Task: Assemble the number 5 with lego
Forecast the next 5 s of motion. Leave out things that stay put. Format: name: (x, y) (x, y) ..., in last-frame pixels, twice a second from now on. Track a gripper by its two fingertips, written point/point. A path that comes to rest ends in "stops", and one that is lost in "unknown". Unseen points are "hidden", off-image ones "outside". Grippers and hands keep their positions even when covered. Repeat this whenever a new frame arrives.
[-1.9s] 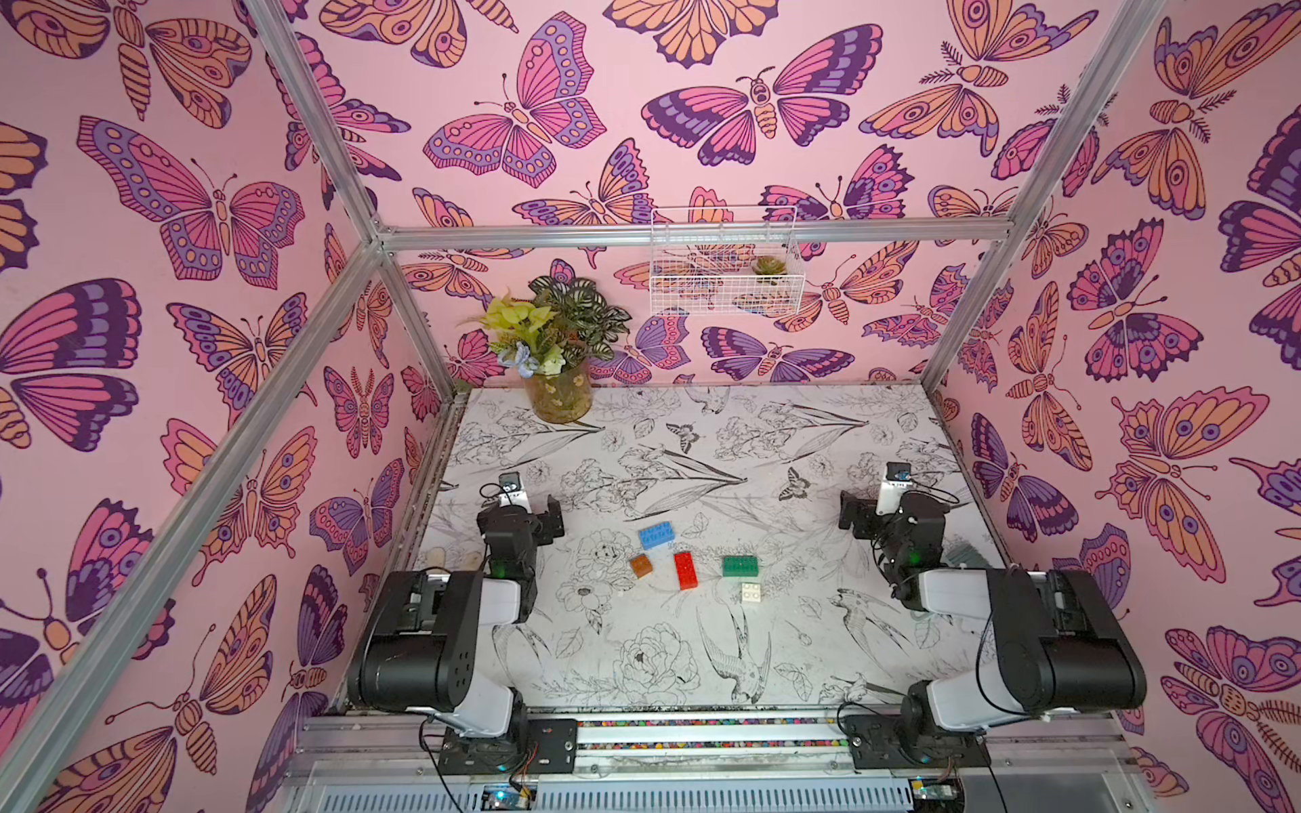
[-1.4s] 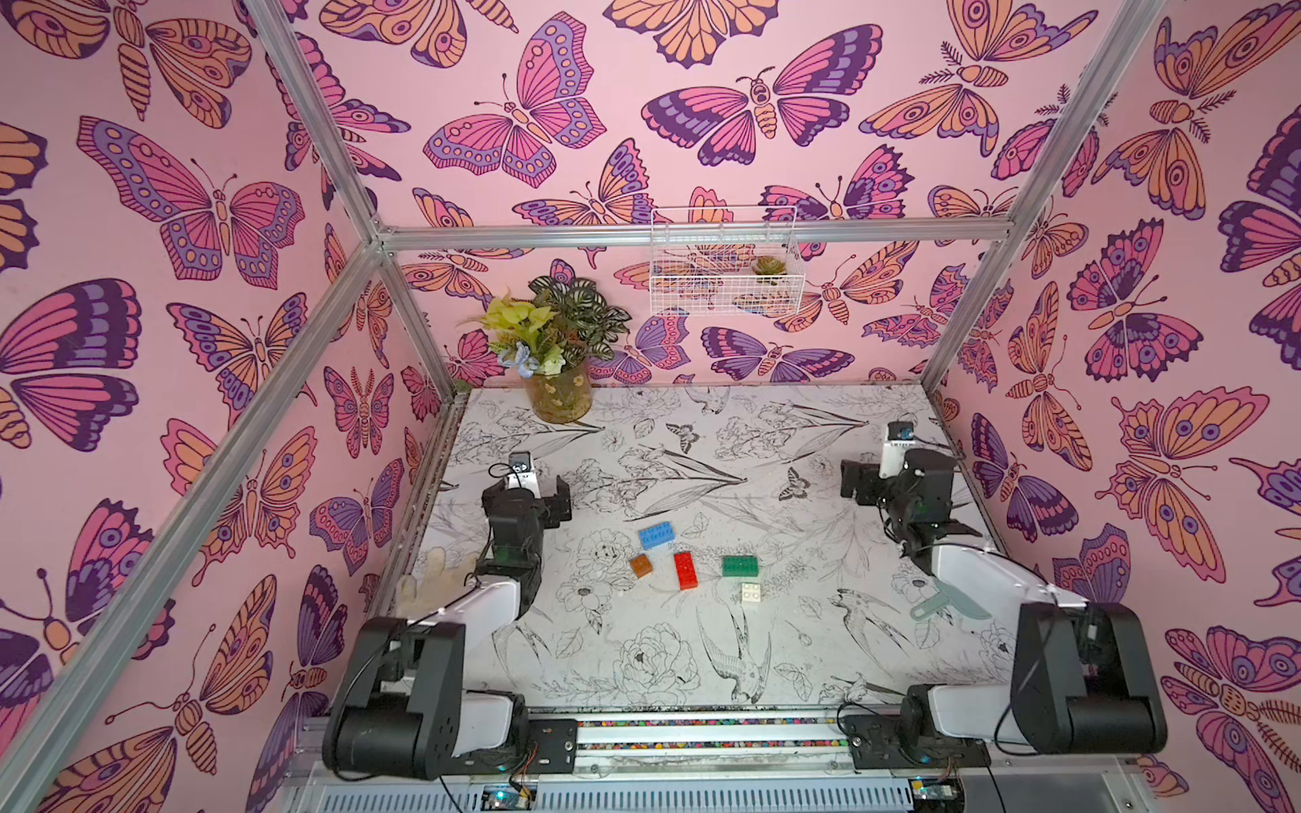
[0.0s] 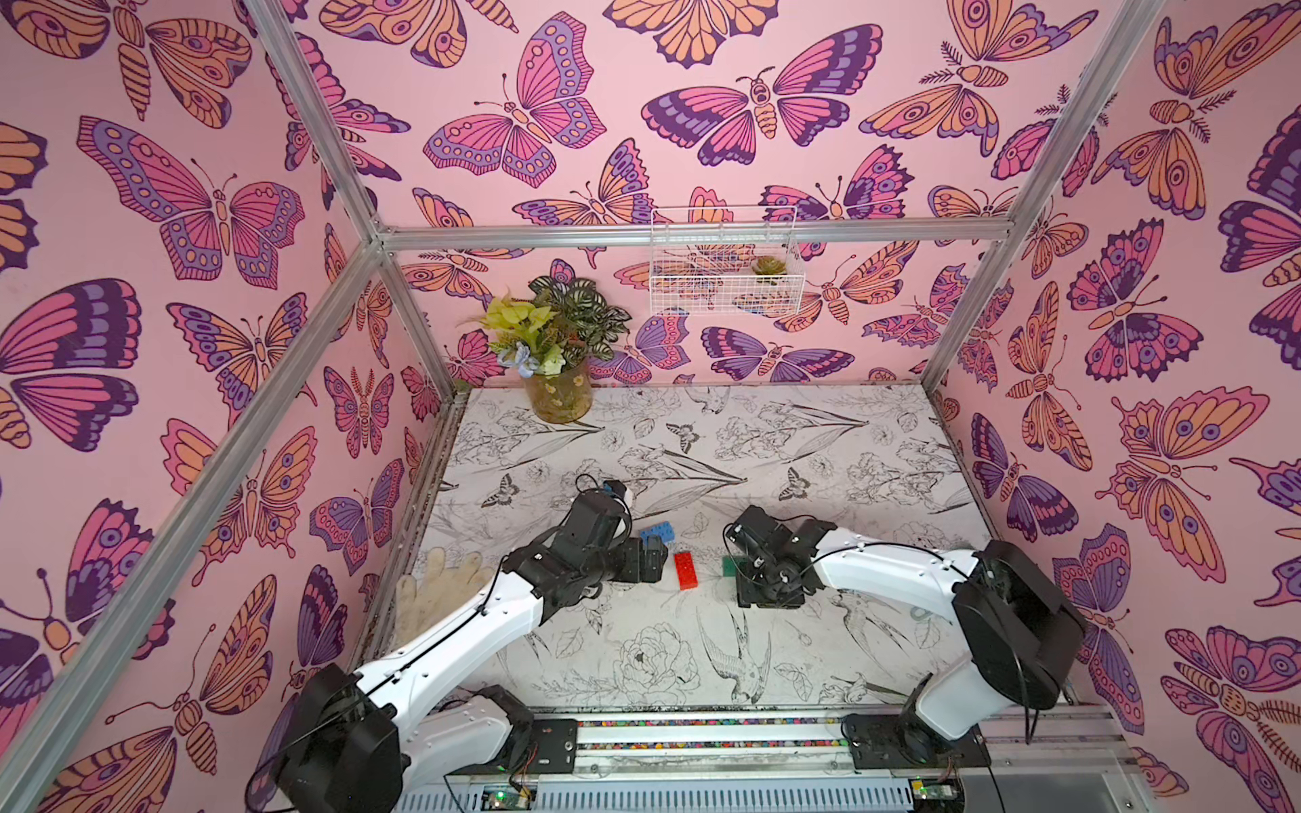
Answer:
robot's right gripper: (740, 597)/(770, 598) (740, 592)/(765, 593) (747, 591)/(764, 592) (742, 557)/(759, 558) (743, 559)/(759, 559) (742, 561)/(758, 561) (741, 557)/(757, 557) (740, 557)/(756, 558) (738, 556)/(757, 558) (733, 552)/(765, 555) (717, 537)/(754, 538)

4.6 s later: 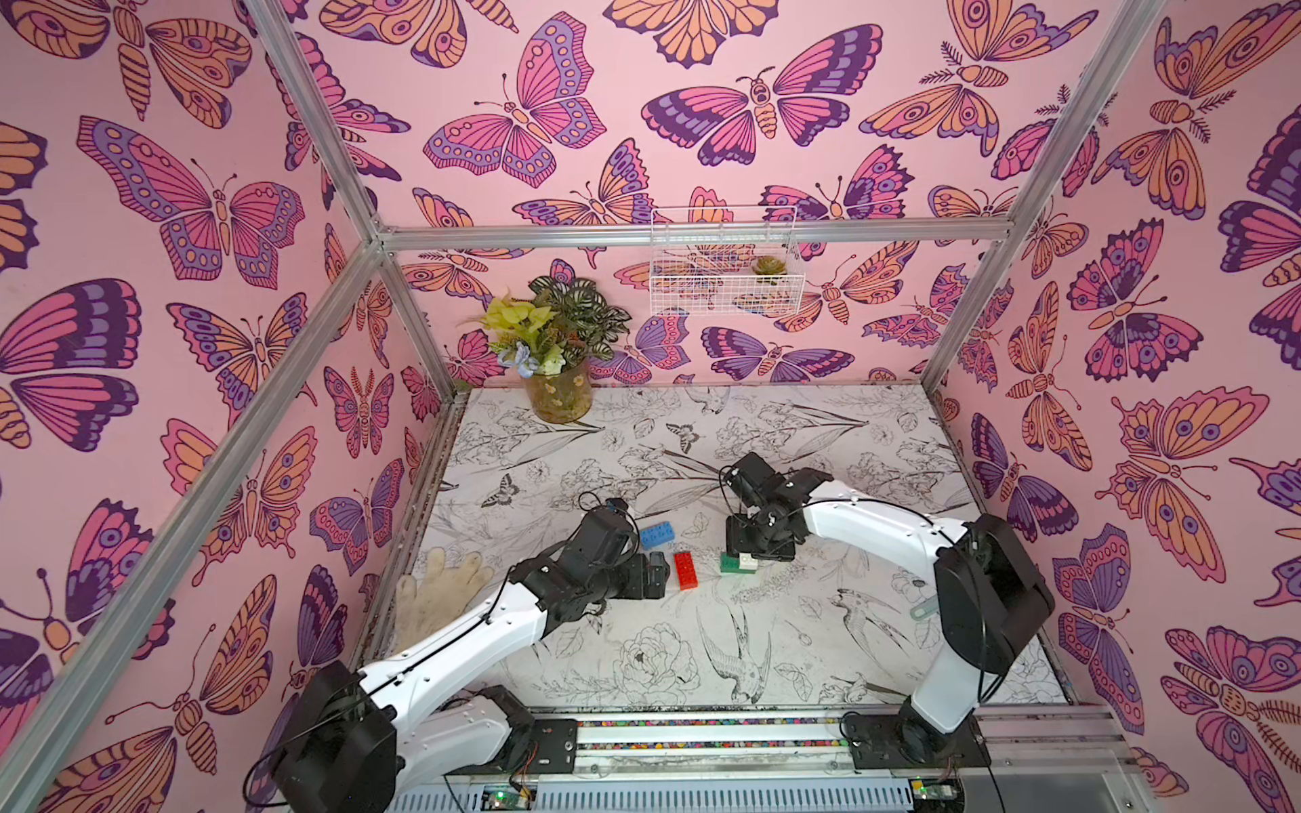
robot's left gripper: (617, 570)/(667, 570) (615, 571)/(665, 571) (613, 570)/(663, 570) (611, 570)/(661, 570) (603, 566)/(654, 566) (594, 582)/(644, 581) (593, 583)/(644, 581) (593, 583)/(644, 581) (595, 583)/(645, 582) (614, 591)/(664, 594) (619, 592)/(668, 597)
robot's right gripper: (729, 550)/(764, 553) (717, 538)/(754, 538) (713, 552)/(749, 553) (720, 557)/(758, 554) (699, 544)/(734, 536) (675, 577)/(704, 568) (677, 585)/(697, 579) (677, 581)/(694, 576) (686, 575)/(701, 568) (735, 551)/(750, 543) (742, 566)/(755, 556)

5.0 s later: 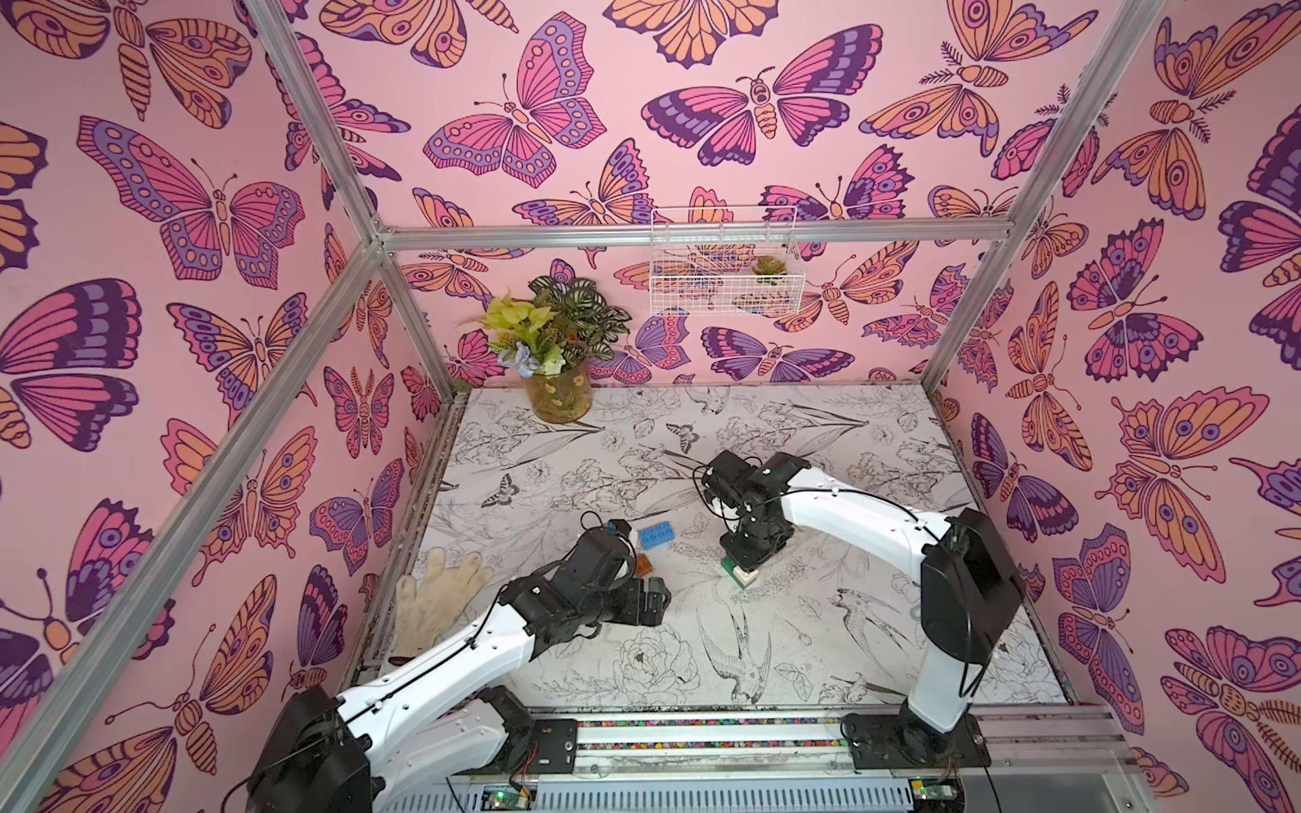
robot's left gripper: (619, 592)/(668, 597) (624, 594)/(672, 598) (624, 594)/(672, 599) (623, 597)/(671, 602) (622, 597)/(671, 601) (622, 596)/(671, 601) (620, 595)/(669, 599) (617, 584)/(668, 588) (609, 565)/(657, 568) (616, 552)/(657, 554) (612, 560)/(645, 564)
robot's right gripper: (742, 566)/(755, 556) (741, 571)/(754, 561) (740, 572)/(753, 563) (740, 573)/(752, 564) (740, 572)/(753, 563) (740, 577)/(764, 561) (755, 571)/(780, 554) (756, 570)/(783, 552) (760, 580)/(789, 564) stops

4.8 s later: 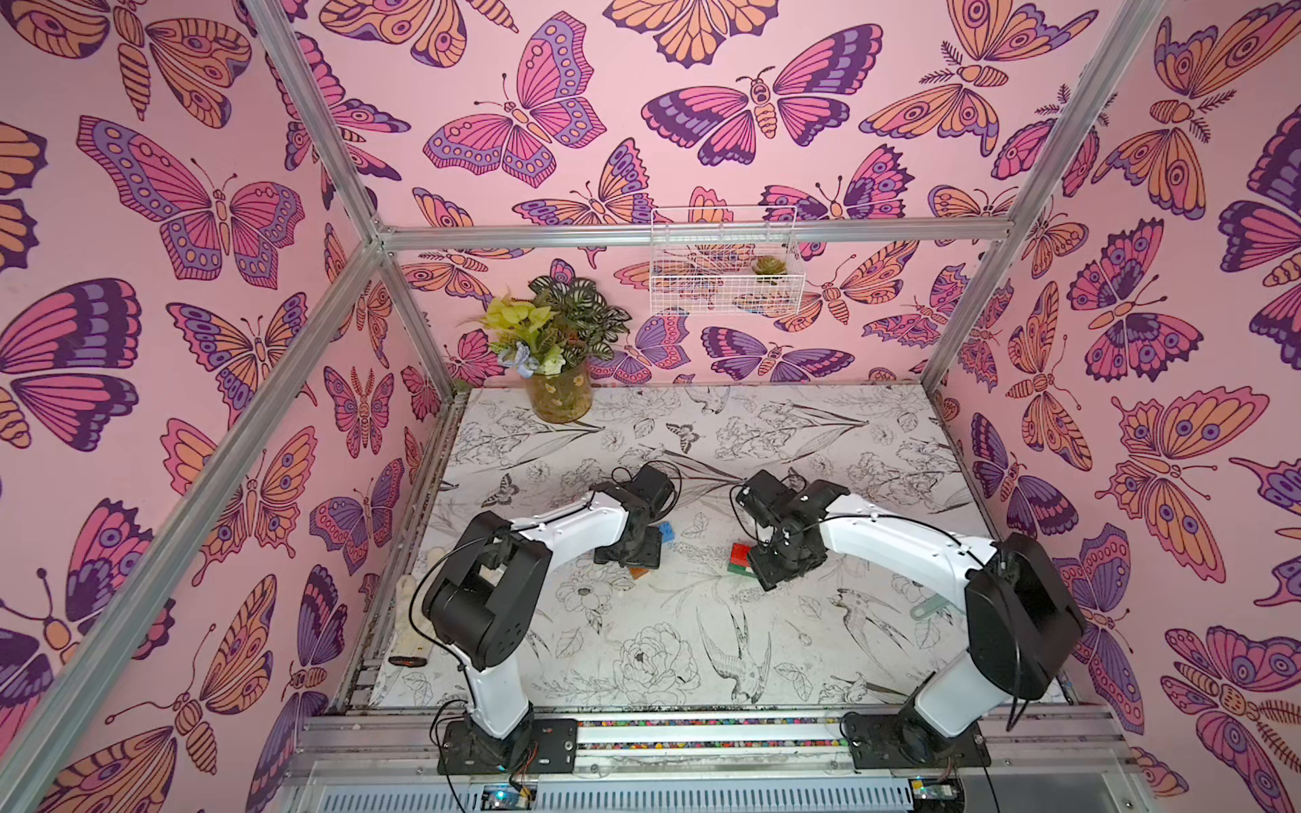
robot's left gripper: (612, 556)/(648, 559) (613, 571)/(642, 574) (617, 575)/(641, 577) (622, 575)/(640, 577) (634, 559)/(651, 560) (665, 551)/(683, 553) (701, 545)/(719, 546) (720, 549)/(738, 551) stops
robot's right gripper: (761, 580)/(790, 566) (760, 579)/(790, 565) (760, 578)/(790, 566) (766, 582)/(797, 573) (764, 578)/(794, 571) (777, 567)/(807, 566) (771, 555)/(795, 563) (772, 547)/(786, 559) (766, 545)/(778, 556) stops

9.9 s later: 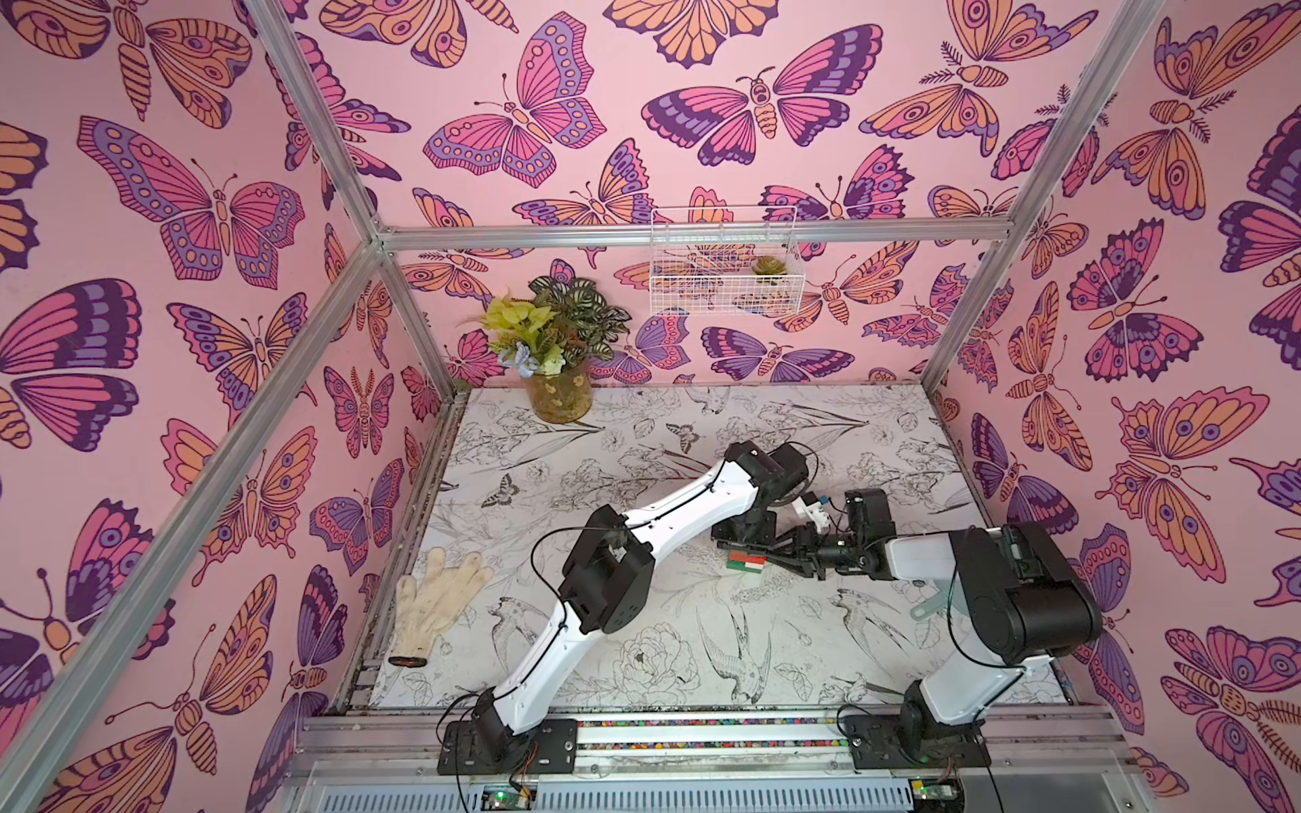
robot's left gripper: (732, 555)/(750, 558) (732, 557)/(750, 559) (732, 558)/(750, 560) (732, 558)/(750, 560) (733, 556)/(751, 558) (731, 555)/(752, 557) (725, 560)/(759, 565) (721, 557)/(757, 561) (714, 545)/(750, 548) stops

